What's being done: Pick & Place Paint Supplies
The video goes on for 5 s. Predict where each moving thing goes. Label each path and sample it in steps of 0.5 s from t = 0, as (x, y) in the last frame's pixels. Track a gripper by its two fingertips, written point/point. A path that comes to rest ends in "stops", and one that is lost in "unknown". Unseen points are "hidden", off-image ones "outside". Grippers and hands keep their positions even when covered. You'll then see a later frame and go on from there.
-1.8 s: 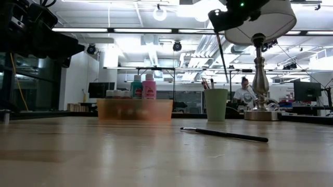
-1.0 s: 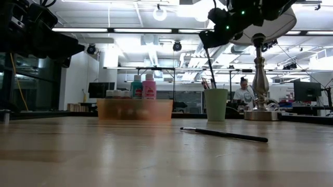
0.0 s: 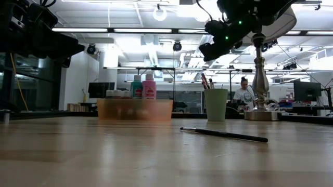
black paintbrush with silver ferrule: (224, 135) (224, 135) (224, 135) (224, 135) (224, 135) (224, 135) (224, 135) (224, 135) (228, 132) (217, 101) (228, 54)
robot's right gripper: (205, 60)/(209, 59) (207, 53)/(212, 50) (195, 67)/(200, 71) (181, 94)/(188, 98) (178, 120)/(188, 121) (176, 129)/(187, 129) (179, 130)/(185, 130) (182, 140)/(186, 139) (183, 140)/(183, 140) (180, 101)/(180, 101) (209, 39)/(209, 39)

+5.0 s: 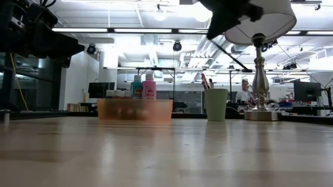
black paintbrush with silver ferrule: (228, 54) (240, 48) (217, 53) (215, 73) (213, 96) (213, 100) stops
robot's right gripper: (209, 39)/(209, 39) (230, 29)/(230, 29) (212, 35)/(212, 35) (212, 52)/(212, 52) (209, 60)/(210, 61) (213, 55)/(219, 58) (244, 42)/(239, 53) (258, 37)/(250, 48) (261, 39)/(253, 51) (267, 34)/(257, 45) (267, 34)/(257, 46)

